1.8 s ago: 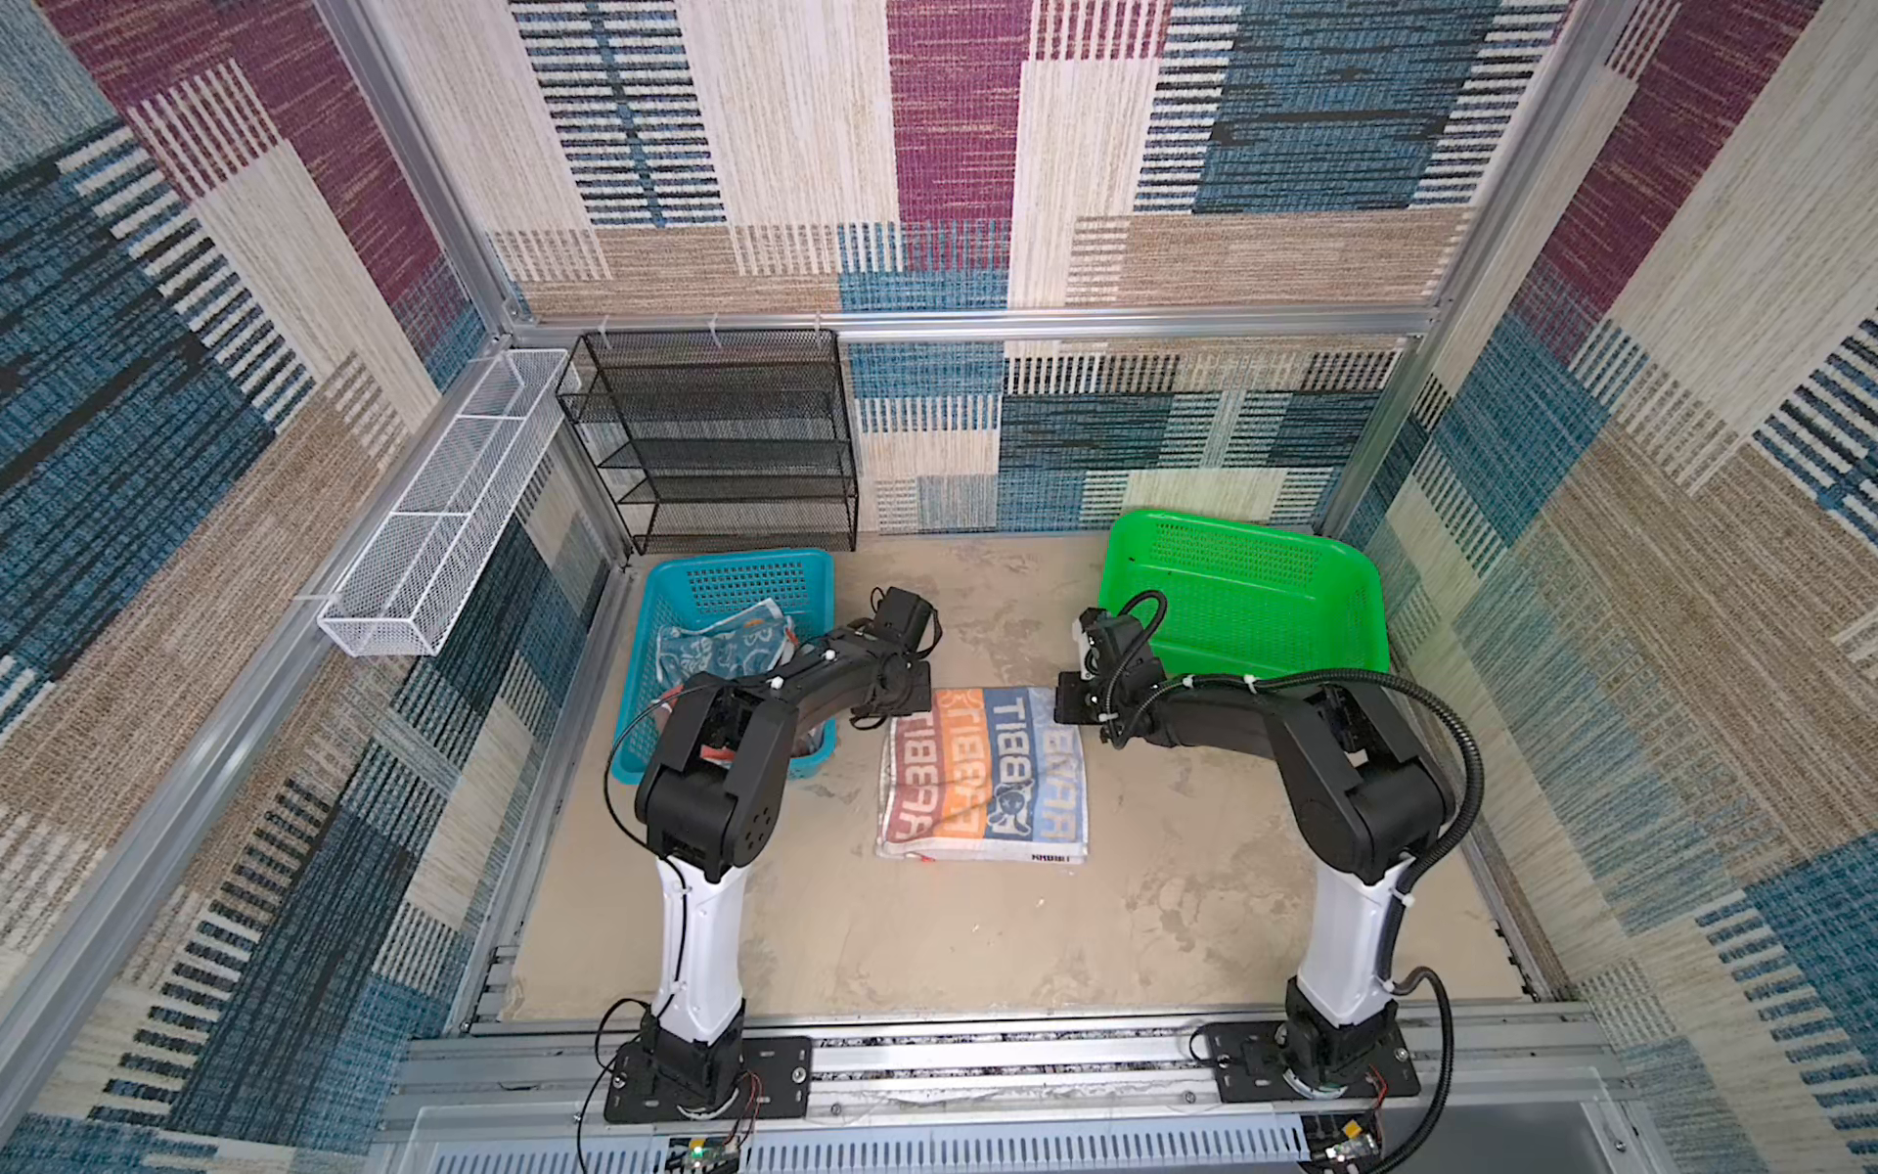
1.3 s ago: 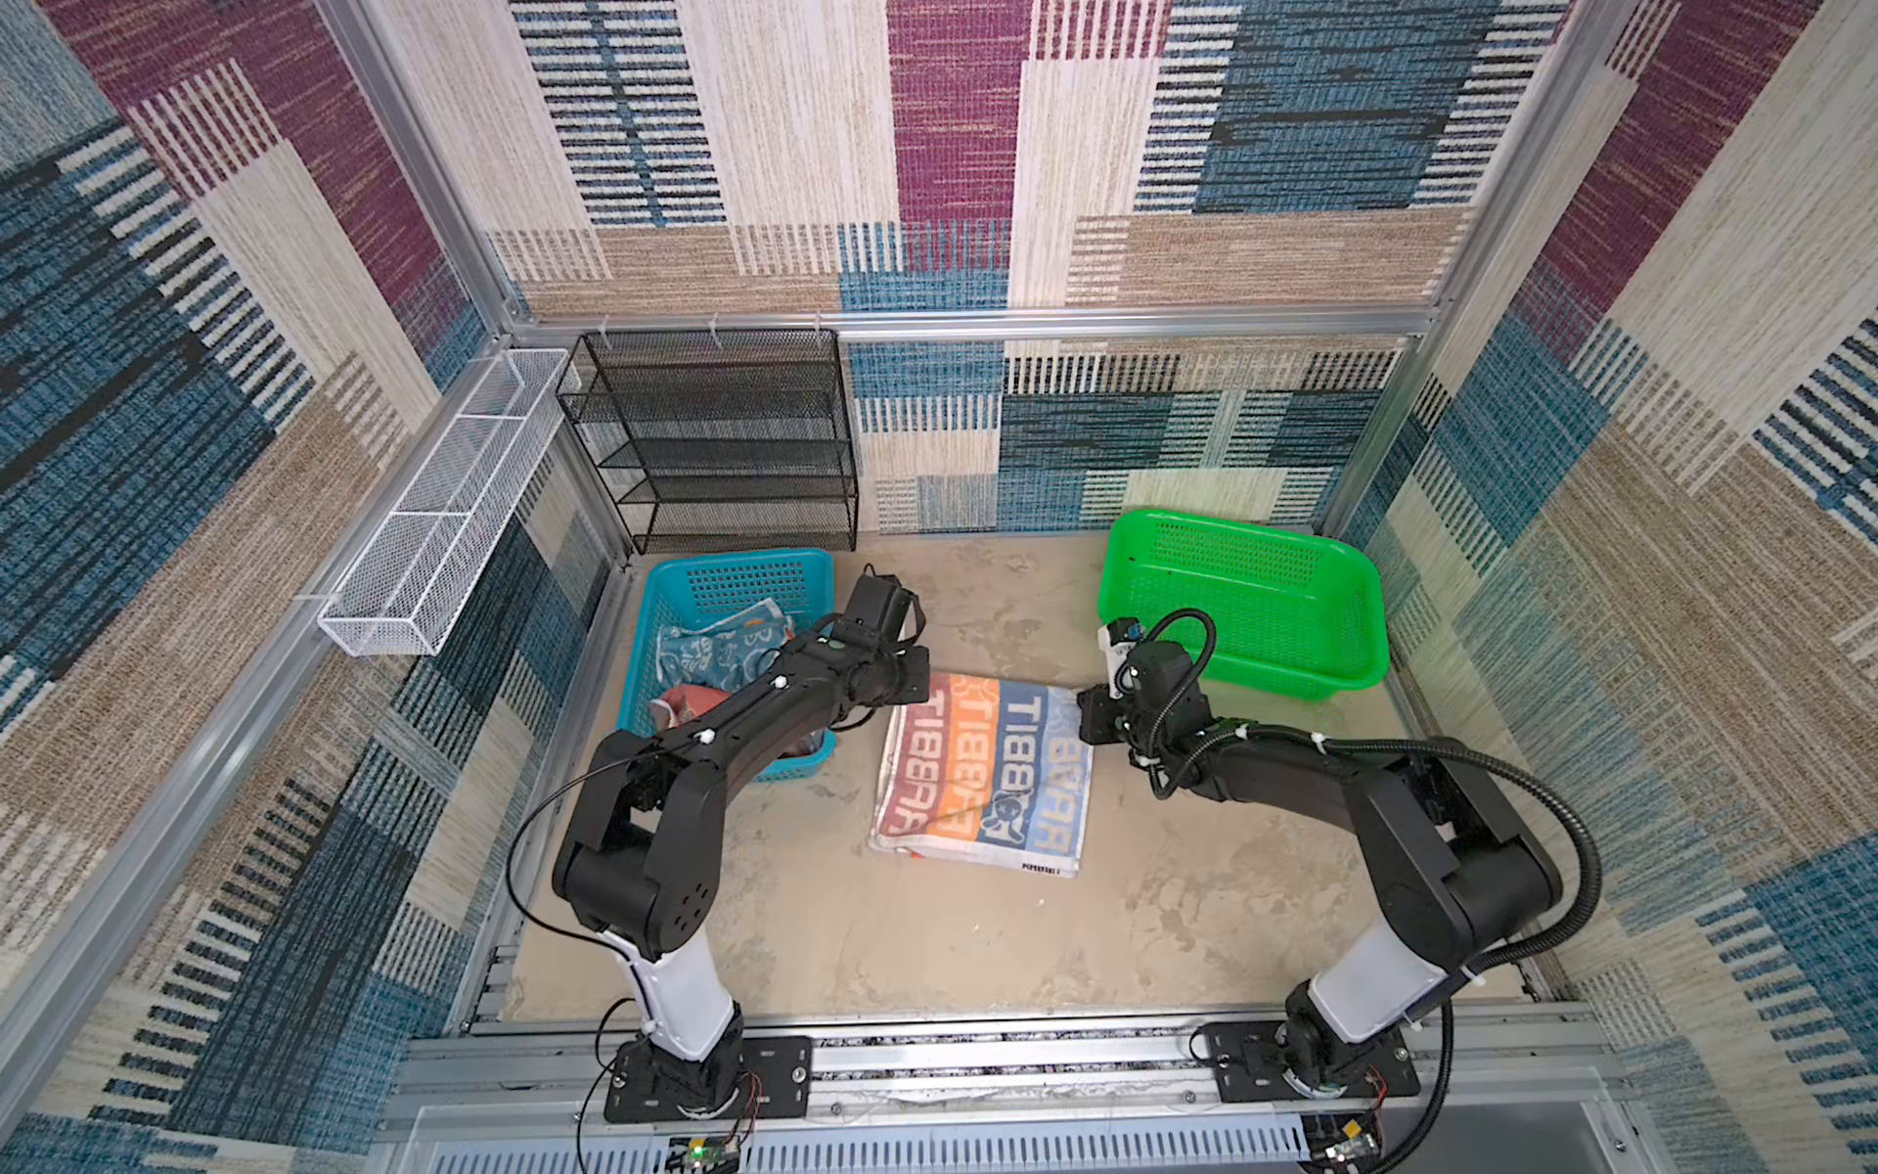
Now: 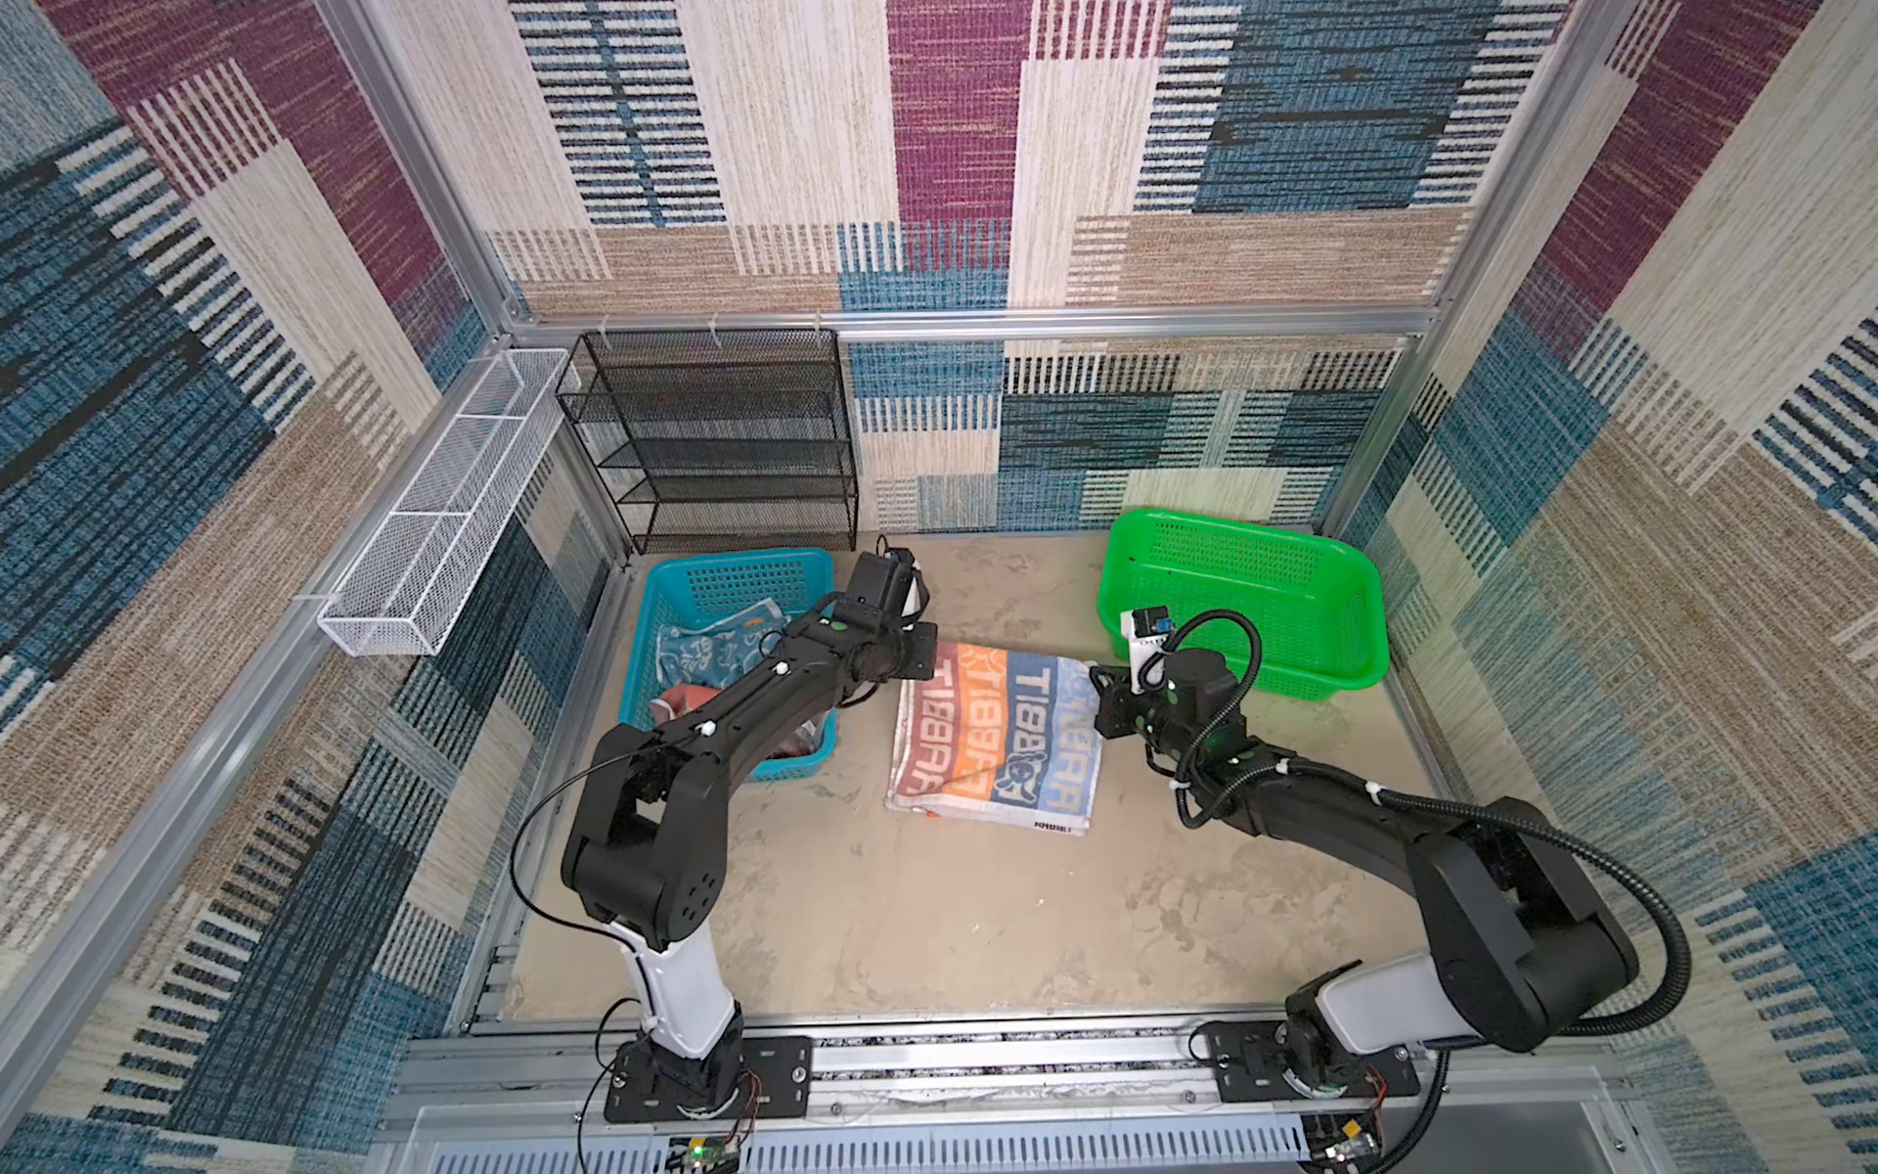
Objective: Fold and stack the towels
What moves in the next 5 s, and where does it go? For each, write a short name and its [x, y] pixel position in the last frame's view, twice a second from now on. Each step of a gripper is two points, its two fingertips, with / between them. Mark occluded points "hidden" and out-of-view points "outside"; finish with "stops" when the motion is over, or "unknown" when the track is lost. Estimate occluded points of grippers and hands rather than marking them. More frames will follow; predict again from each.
striped lettered towel: [998, 737] [995, 742] [989, 773] [989, 783] [989, 784] [990, 782] [992, 775] [996, 731] [1018, 623] [1104, 568] [1179, 587]
robot's left gripper: [917, 649]/[920, 649] [910, 663]/[913, 663] [906, 740]/[909, 741] [885, 749]/[911, 754] [905, 739]/[930, 745] [911, 796]/[934, 800] [915, 783]/[937, 786] [900, 772]/[966, 782] [894, 746]/[960, 762] [882, 760]/[948, 775] [877, 760]/[944, 775]
robot's right gripper: [1093, 671]/[1095, 671] [1090, 686]/[1092, 686] [1070, 778]/[1072, 778] [1069, 779]/[1098, 774] [1063, 780]/[1103, 779] [1056, 792]/[1099, 794] [1042, 780]/[1067, 782] [1038, 727]/[1042, 727] [1048, 595]/[1051, 595] [1145, 540]/[1148, 540] [1247, 588]/[1251, 588]

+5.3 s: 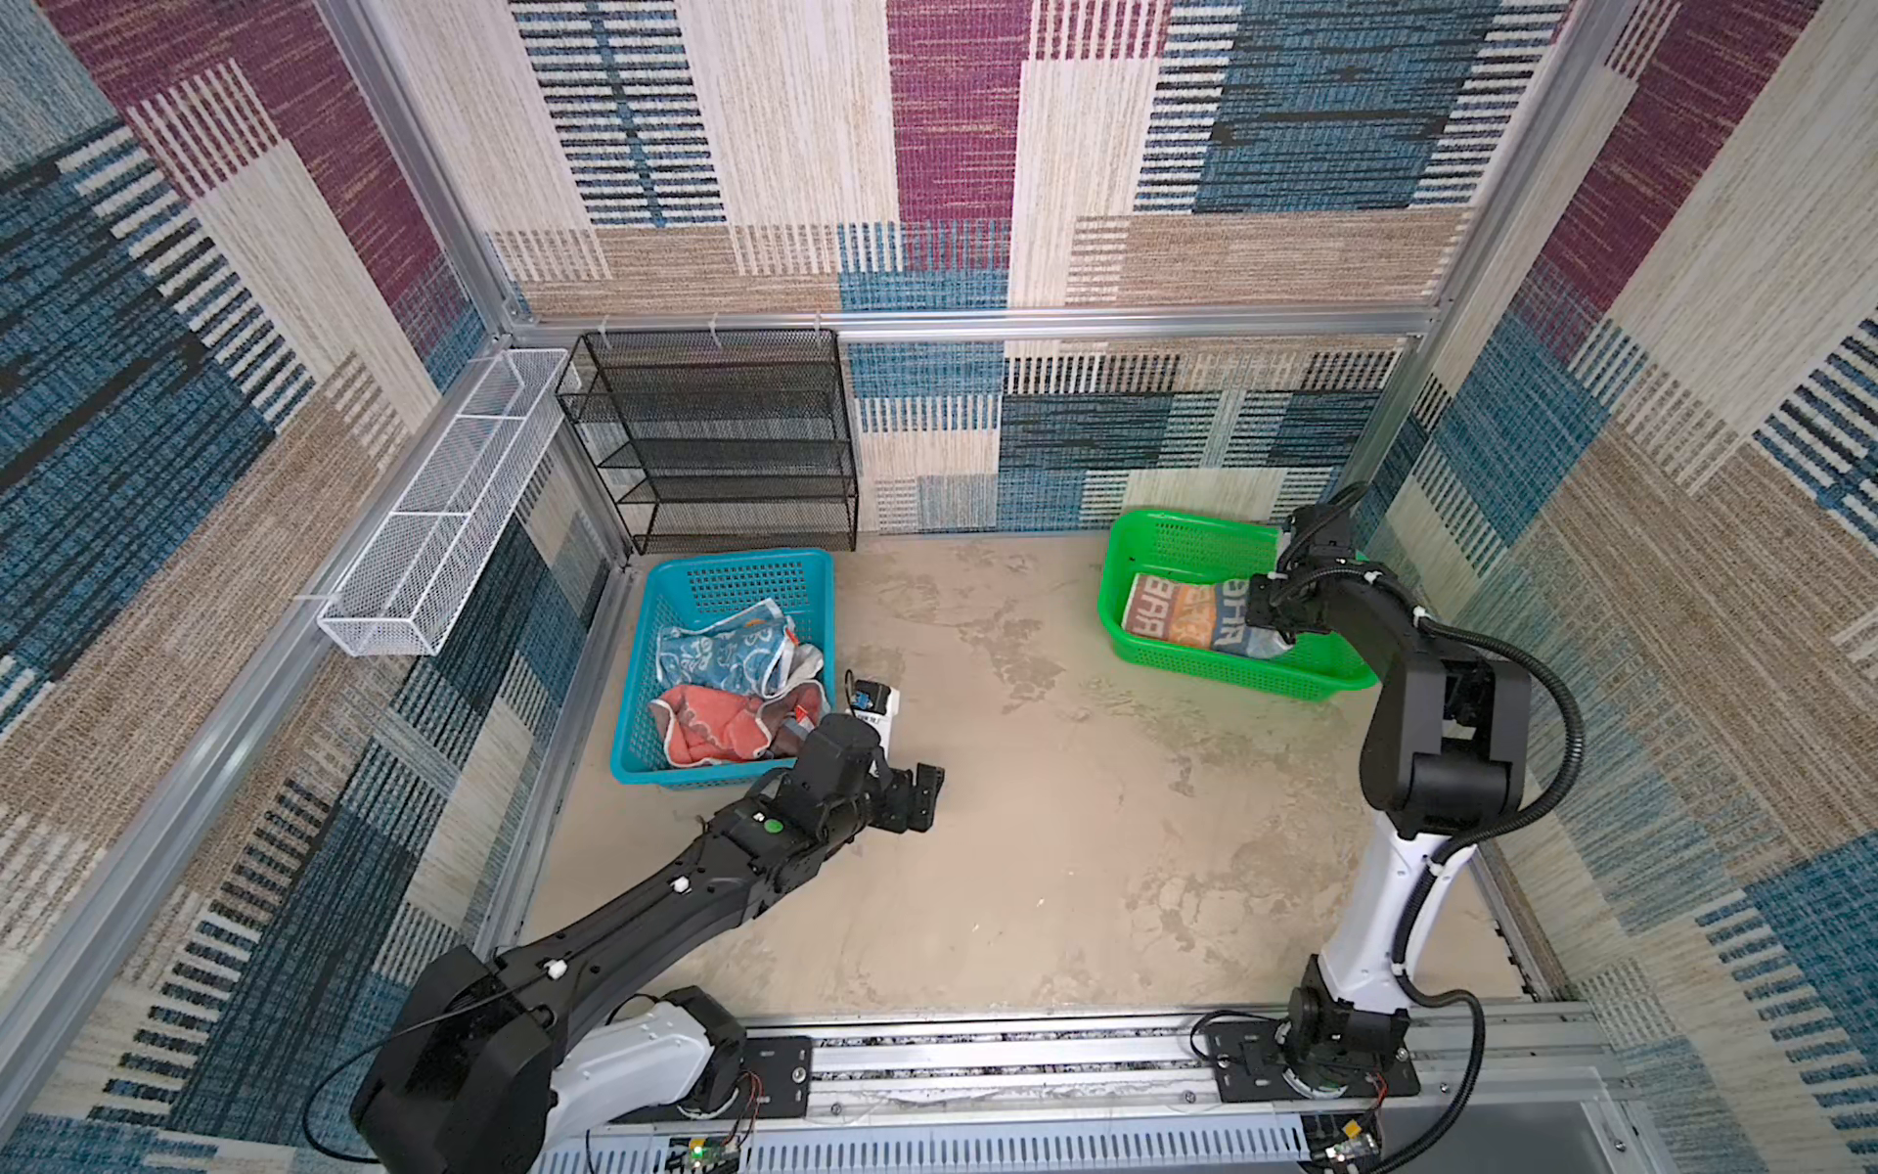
blue and white patterned towel: [728, 646] [728, 646] [728, 646] [728, 646] [728, 646] [728, 646] [730, 644] [787, 654] [877, 677] [934, 711] [952, 730]
robot's left gripper: [875, 760]/[942, 775] [870, 762]/[938, 776] [855, 745]/[930, 758] [763, 710]/[838, 693] [725, 697]/[784, 673] [742, 689]/[769, 678] [744, 671]/[747, 671] [802, 581]/[805, 581] [967, 609]/[969, 609] [1072, 707]/[1074, 707] [1089, 734]/[1101, 737]
robot's right gripper: [1267, 611]/[1272, 611] [1257, 589]/[1330, 602] [1185, 581]/[1258, 585] [1065, 626]/[1129, 615] [1024, 688]/[1081, 672] [1035, 701]/[1094, 688] [1054, 675]/[1120, 663] [1078, 661]/[1151, 654] [1072, 668]/[1143, 660] [1094, 690]/[1168, 679] [1105, 708]/[1180, 699]

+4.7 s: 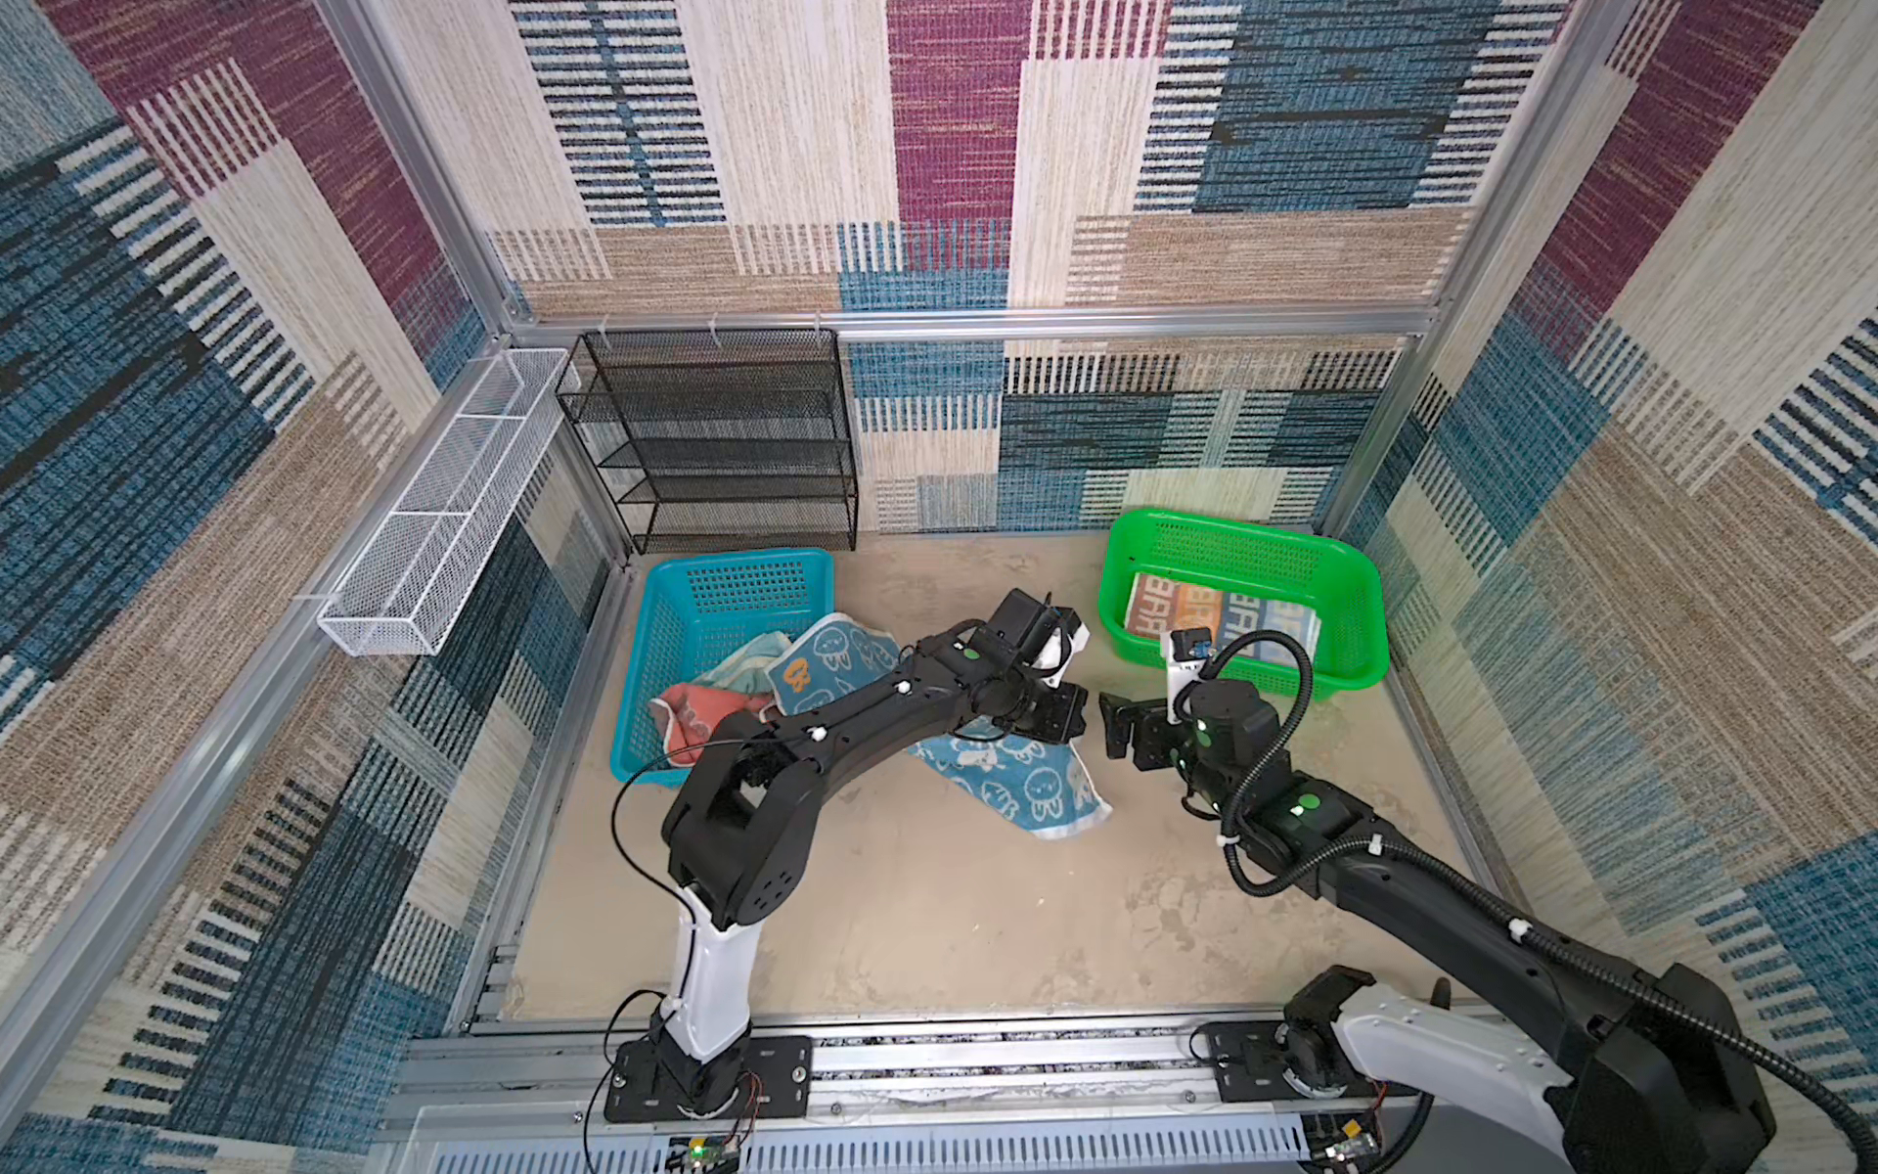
blue and white patterned towel: [948, 728] [954, 731] [954, 731] [927, 722] [924, 713] [936, 684] [980, 657] [1017, 668] [1035, 691] stops
robot's left gripper: [1083, 729]/[1085, 730] [1064, 720]/[1106, 732] [971, 672]/[1027, 688] [875, 717]/[934, 724] [862, 724]/[922, 728] [872, 723]/[929, 733] [895, 713]/[949, 730] [905, 715]/[958, 733] [926, 726]/[977, 751] [967, 730]/[1014, 760] [999, 734]/[1003, 736]
robot's right gripper: [1103, 698]/[1177, 688] [1103, 712]/[1177, 699] [1053, 755]/[1103, 728] [989, 810]/[1032, 775] [992, 781]/[996, 778] [982, 682]/[983, 681] [1040, 625]/[1042, 624] [1116, 633]/[1118, 633] [1031, 705]/[1033, 704] [1019, 696]/[1022, 695] [1030, 702]/[1046, 696]

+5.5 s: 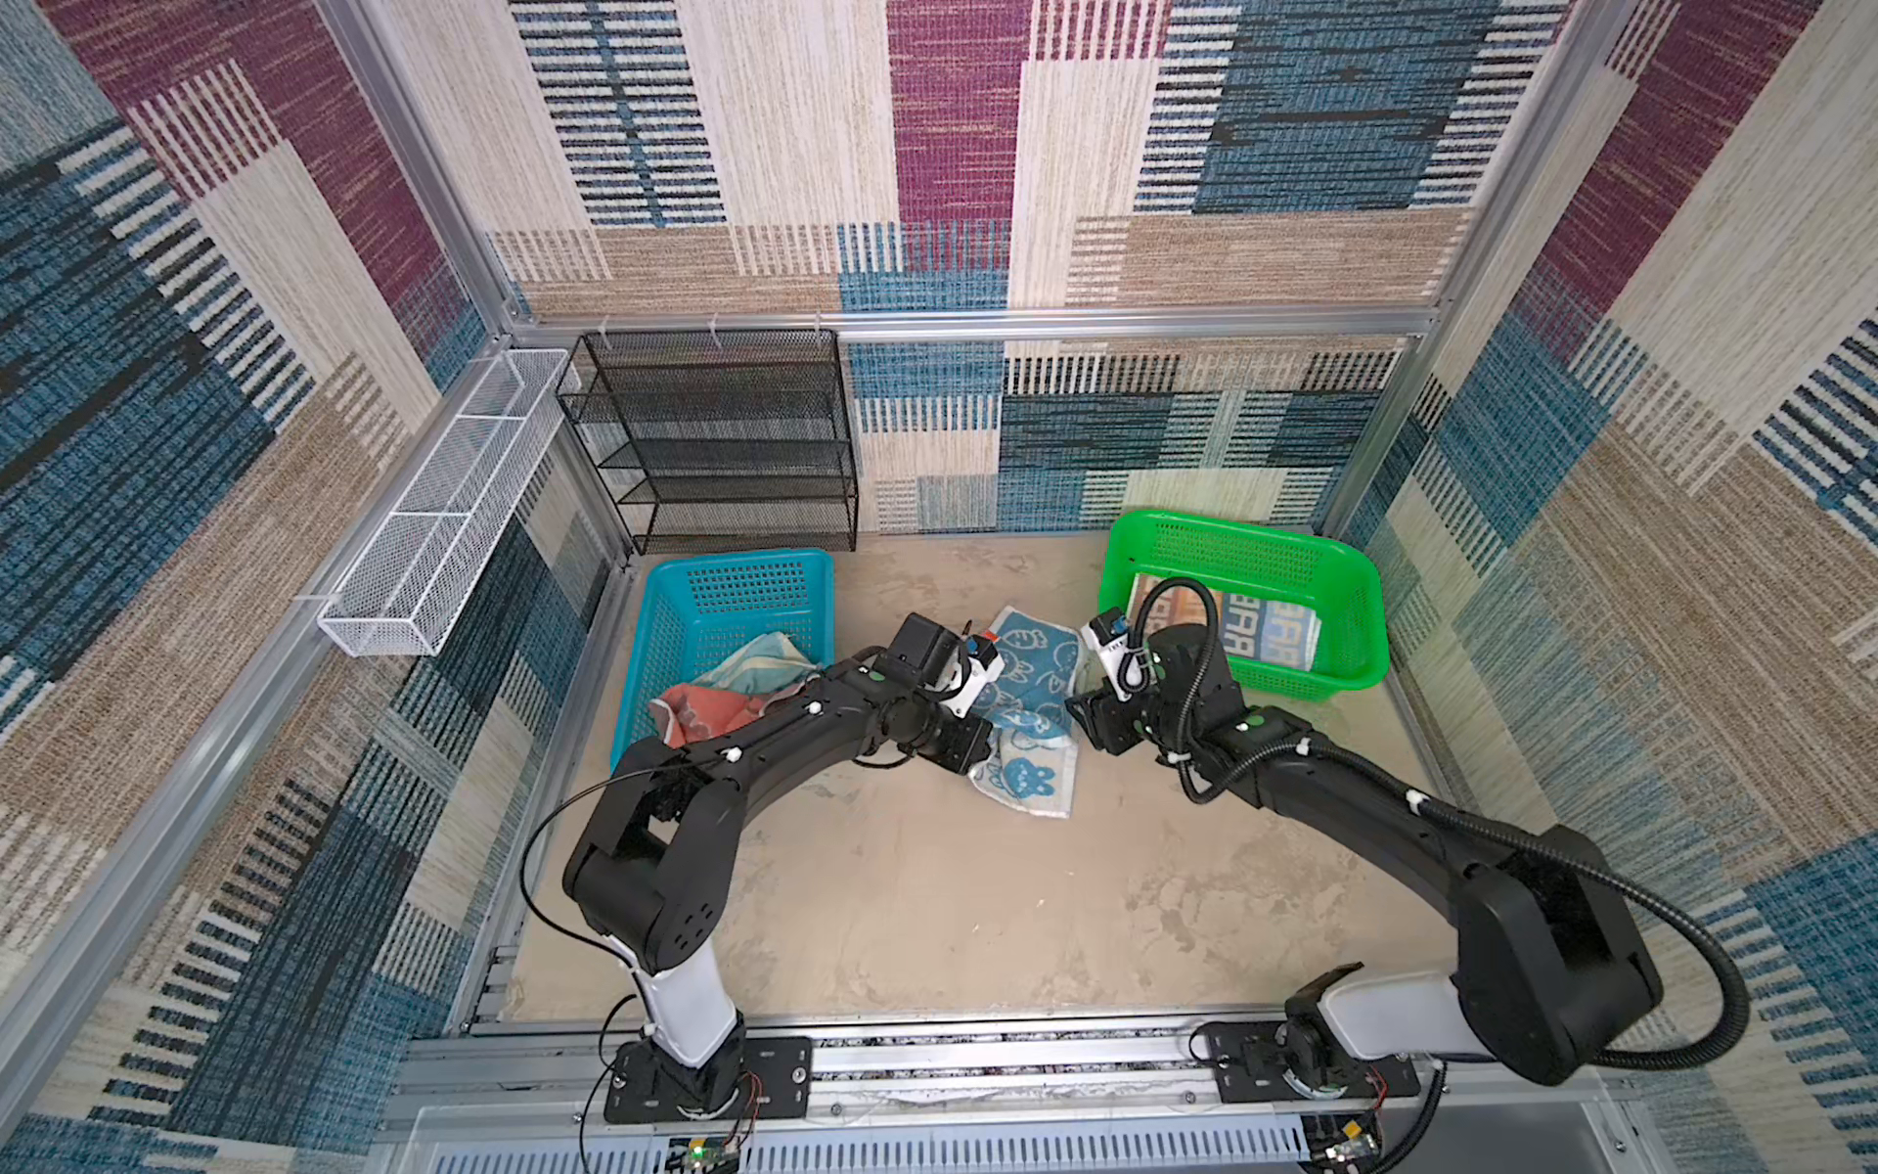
robot's left gripper: [987, 754]/[990, 755] [998, 717]/[1000, 718] [984, 727]/[987, 728] [962, 754]/[965, 754] [895, 731]/[941, 747] [916, 715]/[961, 737] [950, 735]/[985, 758] [970, 746]/[983, 753] [992, 782]/[994, 784] [921, 765]/[936, 773] [912, 721]/[938, 734]
robot's right gripper: [1066, 705]/[1101, 684] [1041, 747]/[1070, 706] [1038, 767]/[1063, 723] [1037, 773]/[1057, 733] [1014, 727]/[1022, 712] [997, 684]/[998, 682] [1008, 706]/[1010, 705] [1030, 695]/[1032, 693] [1067, 715]/[1068, 713] [1055, 713]/[1063, 706] [1046, 703]/[1066, 688]

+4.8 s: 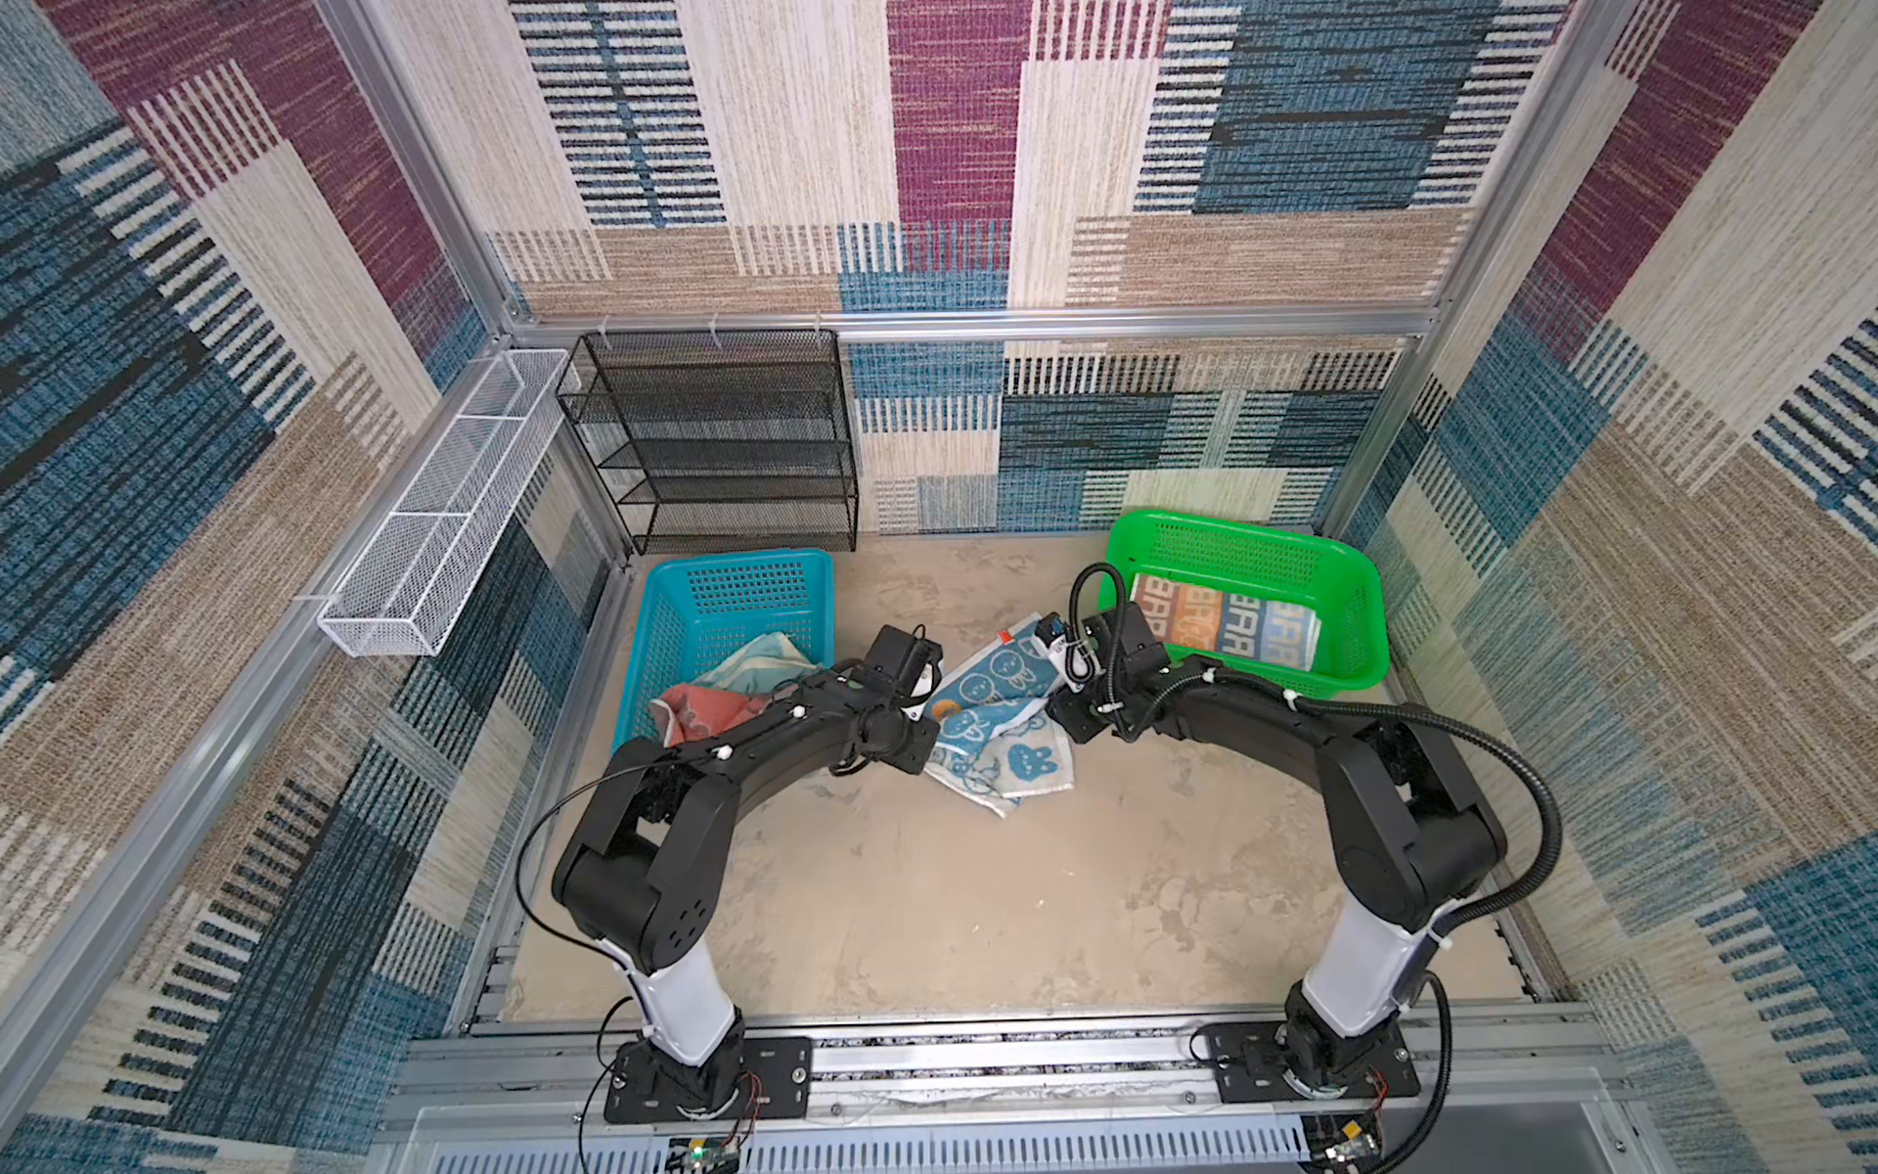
robot's left gripper: [901, 739]/[926, 750] [929, 715]/[956, 730] [956, 733]/[981, 748] [948, 732]/[974, 746] [929, 732]/[958, 747] [922, 721]/[956, 739] [917, 716]/[953, 732] [940, 717]/[976, 726] [946, 718]/[980, 722] [949, 715]/[952, 715] [936, 712]/[940, 712]
robot's right gripper: [1049, 710]/[1067, 697] [1039, 712]/[1059, 697] [1016, 738]/[1035, 727] [1001, 730]/[1019, 719] [988, 702]/[1004, 689] [974, 697]/[989, 685] [959, 696]/[972, 684] [948, 687]/[961, 679] [947, 686]/[959, 677] [948, 685]/[960, 677] [998, 685]/[1017, 675]

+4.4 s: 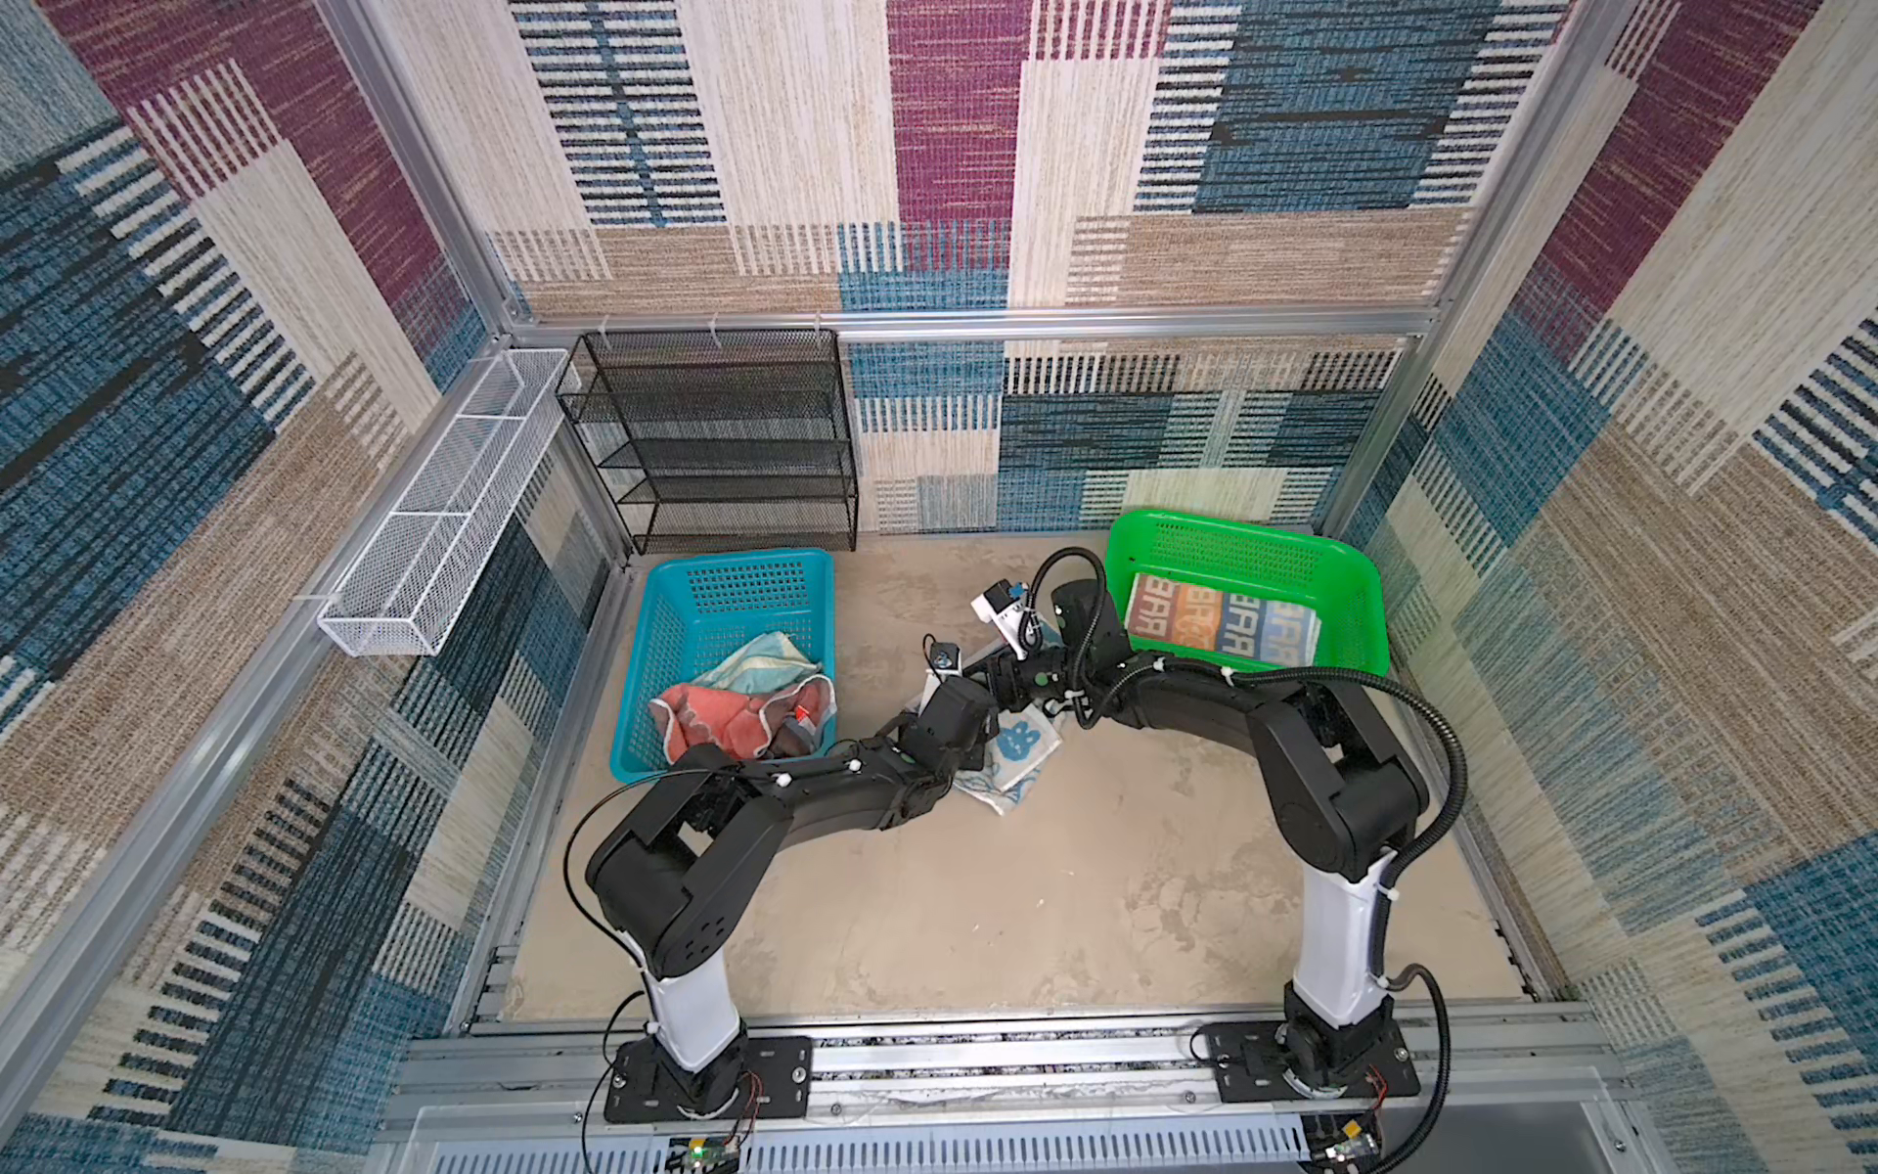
blue and white patterned towel: [1001, 725] [1001, 720] [1001, 715] [1001, 713] [1001, 713] [1001, 713] [1002, 716] [1007, 710] [1014, 688] [1014, 699] [1014, 717]
robot's left gripper: [952, 716]/[956, 716] [938, 712]/[942, 712] [926, 715]/[930, 715] [924, 722]/[928, 723] [926, 724]/[930, 725] [927, 724]/[931, 725] [923, 722]/[927, 723] [934, 668]/[938, 669] [919, 623]/[923, 624] [925, 731]/[929, 733] [937, 757]/[941, 758]
robot's right gripper: [947, 686]/[959, 677] [982, 683]/[999, 674] [1048, 723]/[1070, 713] [1036, 732]/[1056, 722] [1027, 735]/[1046, 726] [1029, 740]/[1034, 738] [1037, 718]/[1038, 717] [1084, 653]/[1086, 652] [1087, 597]/[1089, 596] [1074, 742]/[1076, 741] [1061, 753]/[1077, 744]

